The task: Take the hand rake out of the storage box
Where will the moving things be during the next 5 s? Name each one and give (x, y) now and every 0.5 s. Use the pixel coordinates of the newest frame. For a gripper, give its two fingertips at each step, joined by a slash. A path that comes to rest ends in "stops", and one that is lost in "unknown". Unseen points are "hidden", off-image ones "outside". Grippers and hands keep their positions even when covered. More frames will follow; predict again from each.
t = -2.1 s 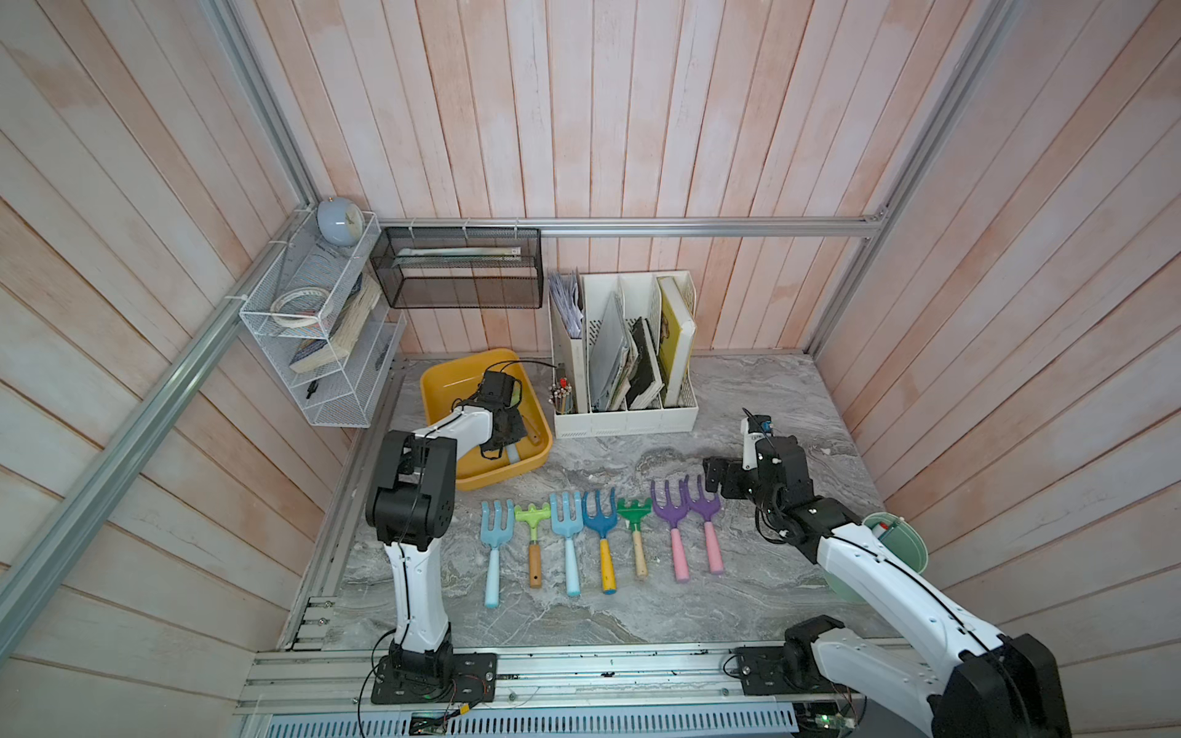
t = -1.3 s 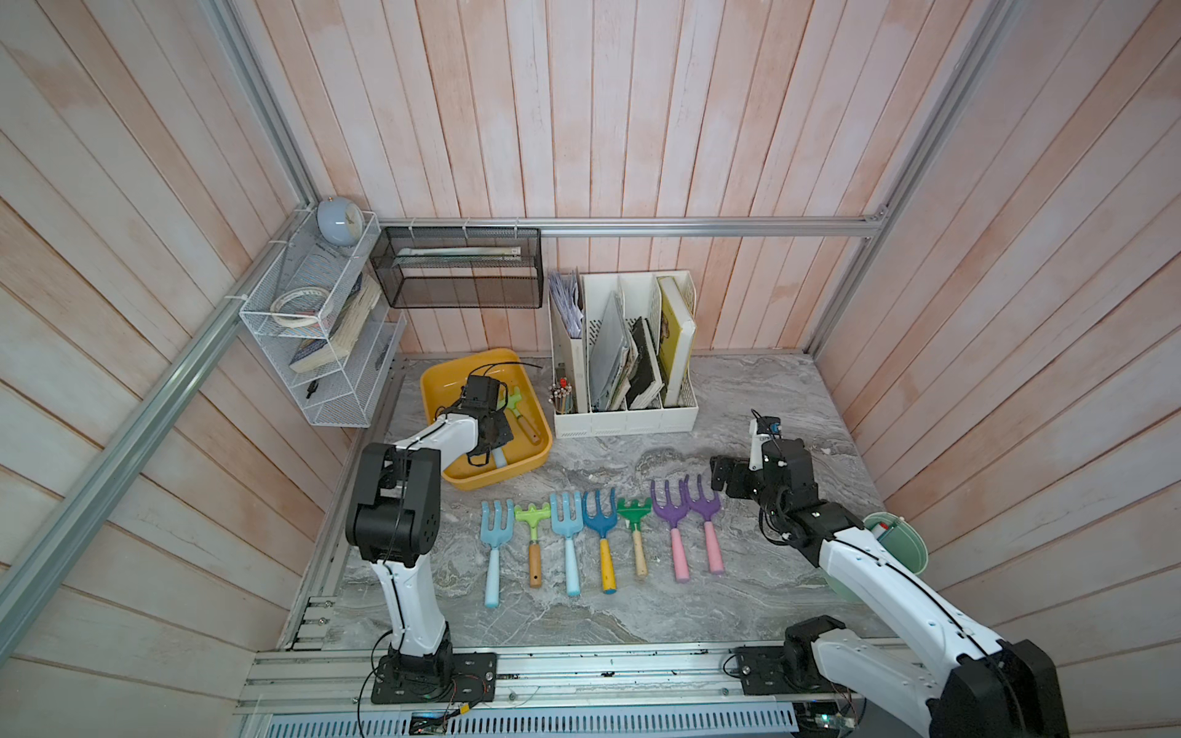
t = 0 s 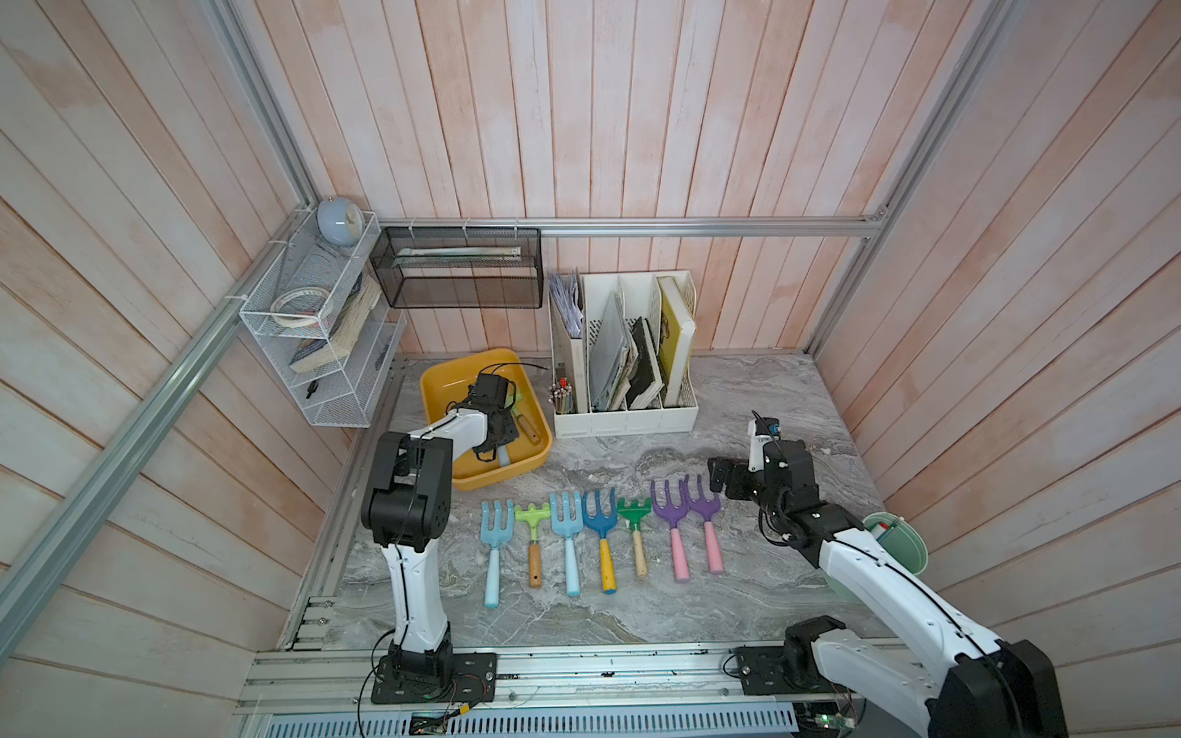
light blue hand fork: (491, 428) (489, 431) (509, 427) (530, 422) (552, 416) (683, 433) (739, 467) (748, 488) (756, 495) (759, 497) (750, 484)
robot's left gripper: (493, 439)/(504, 434) (489, 433)/(496, 430) (528, 414)/(535, 412) (547, 419)/(553, 417) (541, 422)/(559, 417) (480, 422)/(512, 408) (464, 430)/(496, 415) (463, 434)/(495, 419) stops
robot's right gripper: (710, 461)/(754, 464) (683, 460)/(721, 459) (563, 469)/(586, 451) (548, 473)/(563, 463) (554, 469)/(563, 464) (677, 485)/(688, 485) (726, 517)/(739, 520) (730, 525)/(743, 529) (731, 525)/(751, 533) (747, 495)/(772, 507) (747, 493)/(756, 496)

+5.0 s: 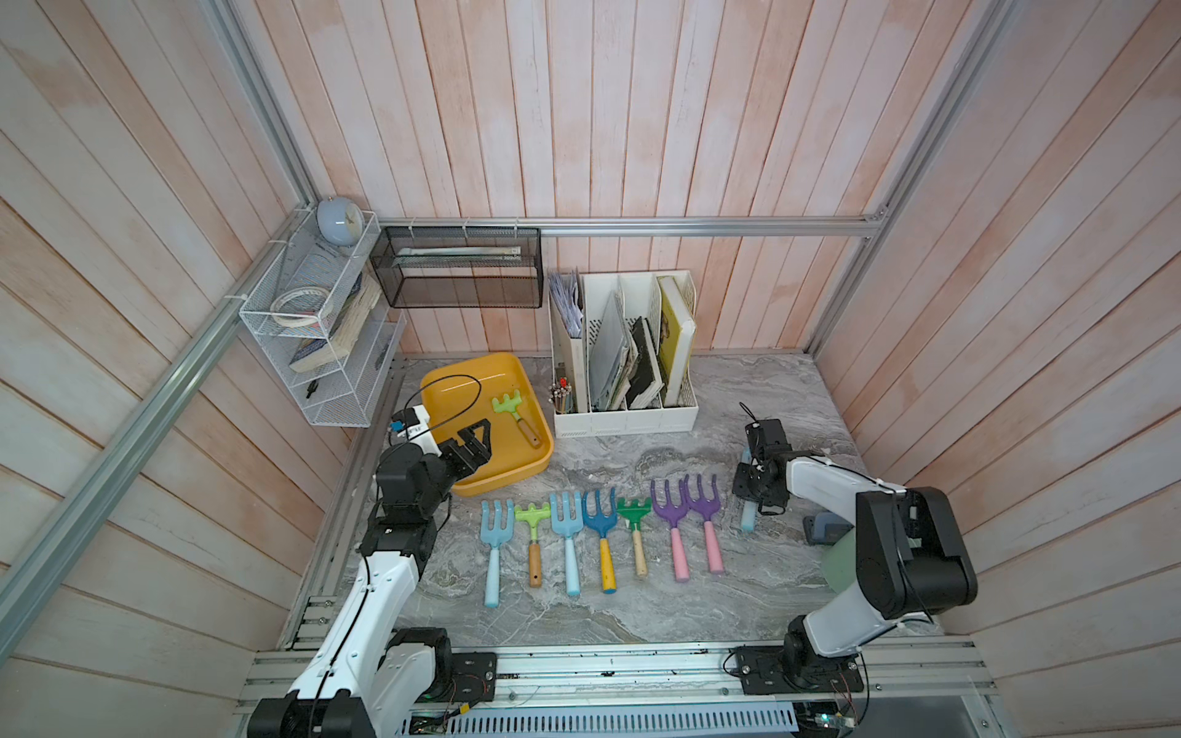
light blue hand fork: (749, 483) (747, 472) (734, 461) (735, 481) (736, 501) (736, 517) stops
robot's right gripper: (747, 491)/(755, 494) (745, 479)/(754, 477) (732, 467)/(741, 467) (732, 520)/(741, 522) (721, 524)/(756, 531) (727, 498)/(758, 506) (743, 482)/(758, 485) (743, 476)/(753, 477) stops

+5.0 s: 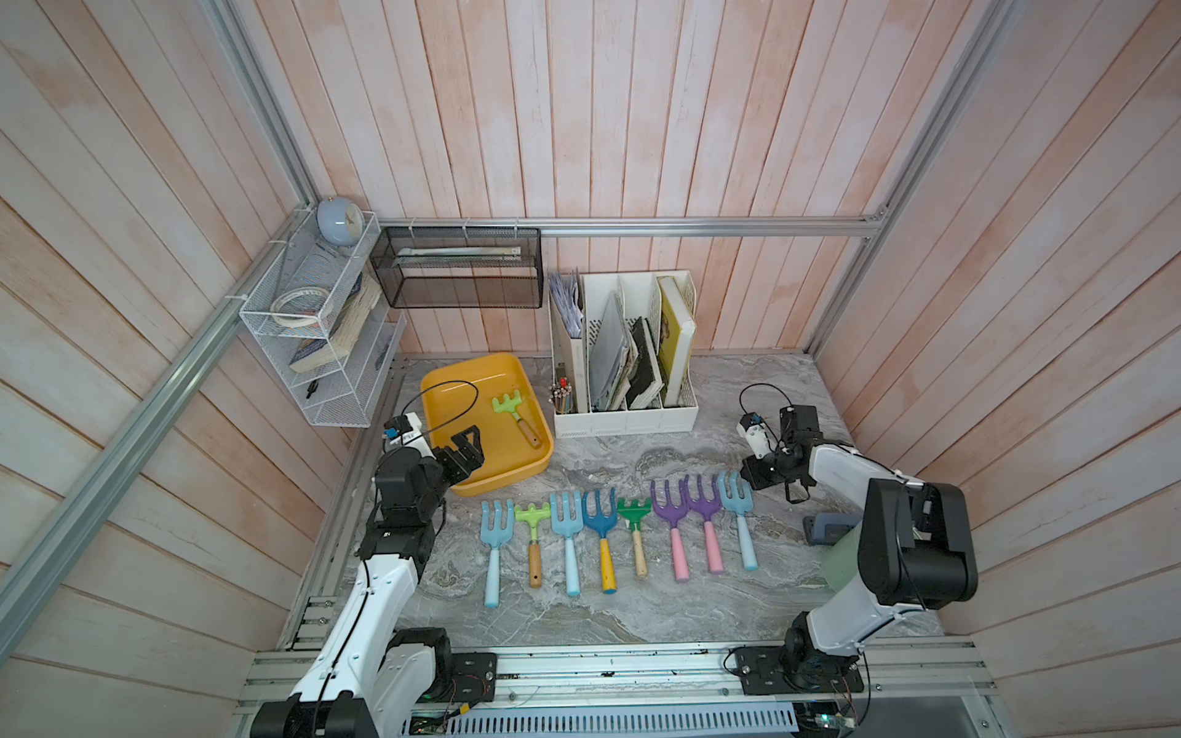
green hand rake with wooden handle: (519, 419) (519, 419) (519, 419) (519, 419) (519, 419) (516, 420) (504, 425) (524, 420) (568, 420) (623, 441) (637, 448)
robot's left gripper: (441, 449)/(476, 429) (440, 449)/(476, 429) (440, 449)/(476, 429) (448, 449)/(483, 430) (502, 413)/(522, 404) (514, 426)/(529, 420) (503, 430)/(512, 427) (499, 429)/(508, 425) (566, 426)/(574, 425) (621, 449)/(629, 450) (619, 444)/(632, 446)
robot's right gripper: (741, 474)/(746, 473) (740, 474)/(746, 472) (738, 477)/(750, 473) (735, 434)/(776, 432) (737, 417)/(776, 420) (737, 420)/(775, 422) (733, 421)/(770, 421) (707, 424)/(736, 424) (615, 432)/(633, 422) (613, 424)/(628, 420) (618, 421)/(622, 420)

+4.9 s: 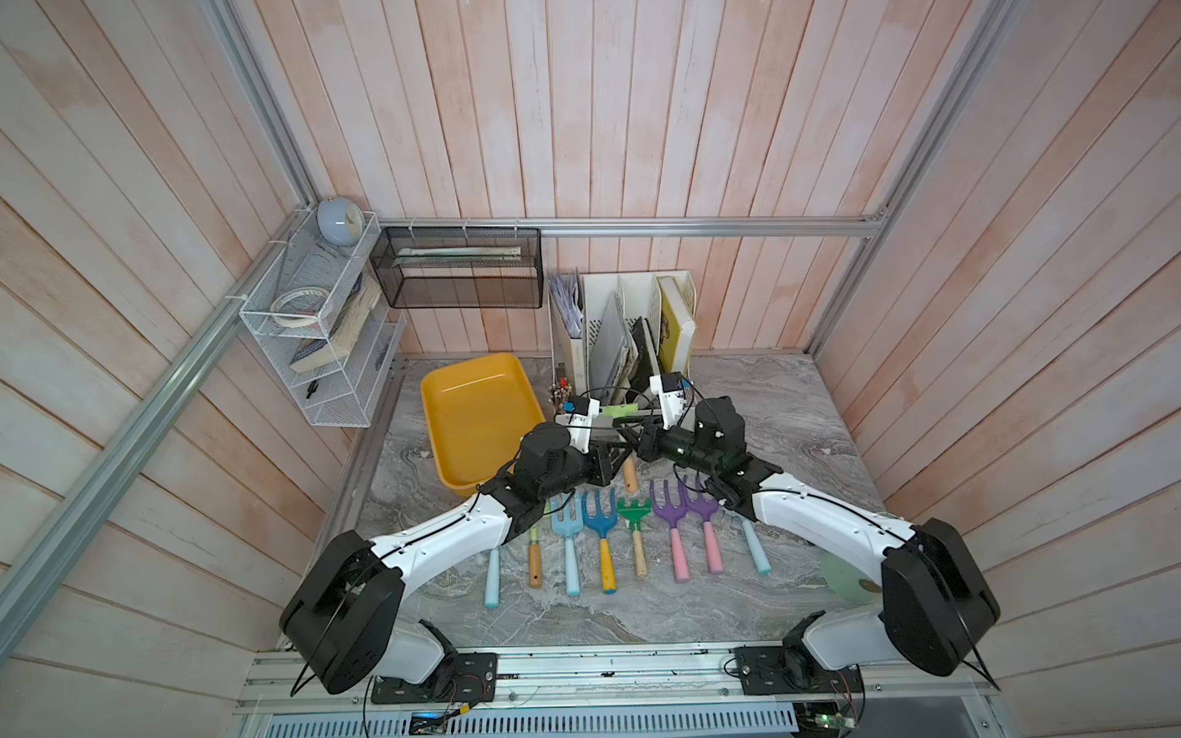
green hand rake with wooden handle: (626, 443) (681, 469) (736, 495) (771, 511) stops
robot's left gripper: (622, 446)/(631, 448) (543, 419)/(573, 419) (481, 430)/(513, 426) (481, 436)/(516, 432) (479, 436)/(515, 432) (478, 436)/(513, 432) (476, 436)/(511, 431) (474, 436)/(510, 430) (474, 437)/(509, 431) (440, 444)/(477, 428) (404, 452)/(451, 443)
robot's right gripper: (614, 422)/(618, 421) (720, 417)/(725, 417) (761, 468)/(767, 467) (759, 495)/(765, 495) (761, 494)/(767, 494) (771, 497)/(784, 498) (769, 497)/(776, 498) (764, 496)/(770, 497) (751, 489)/(789, 492) (745, 443)/(792, 437) (744, 461)/(788, 460)

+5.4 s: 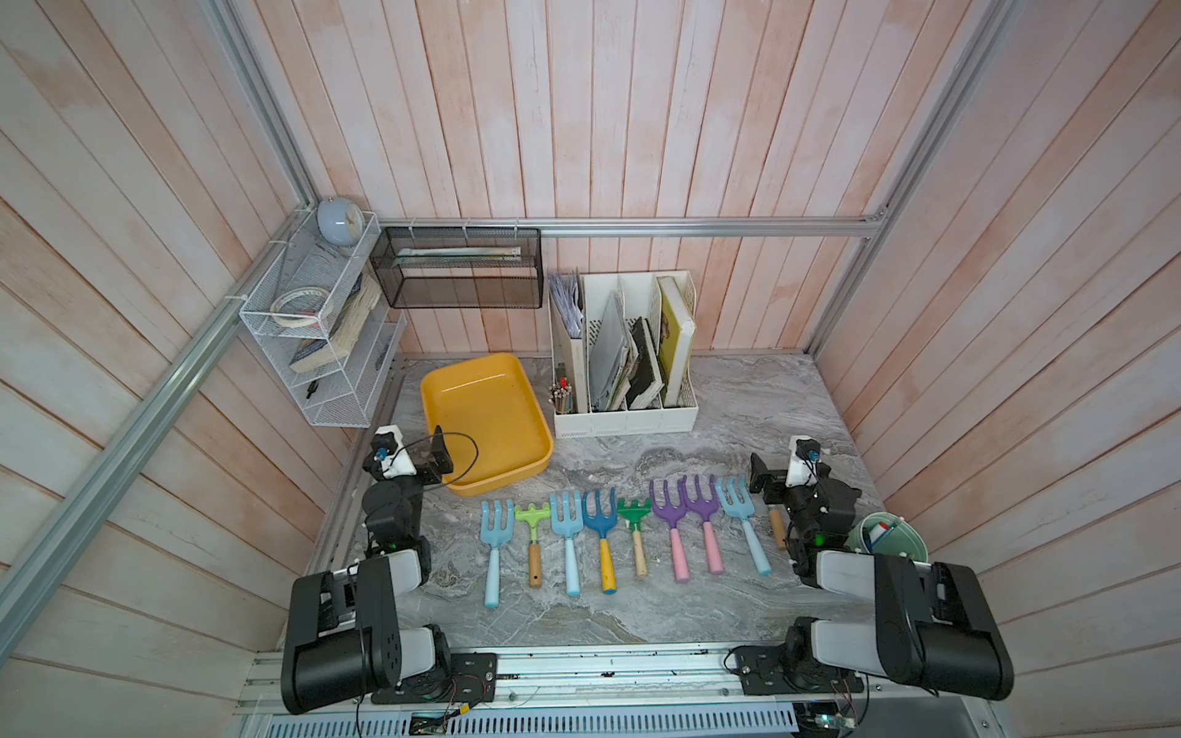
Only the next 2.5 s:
robot's left gripper: (392, 436)/(440, 429) (402, 441)/(448, 438) (412, 437)/(461, 436) (431, 458)/(480, 458) (430, 440)/(476, 438) (433, 442)/(478, 441)

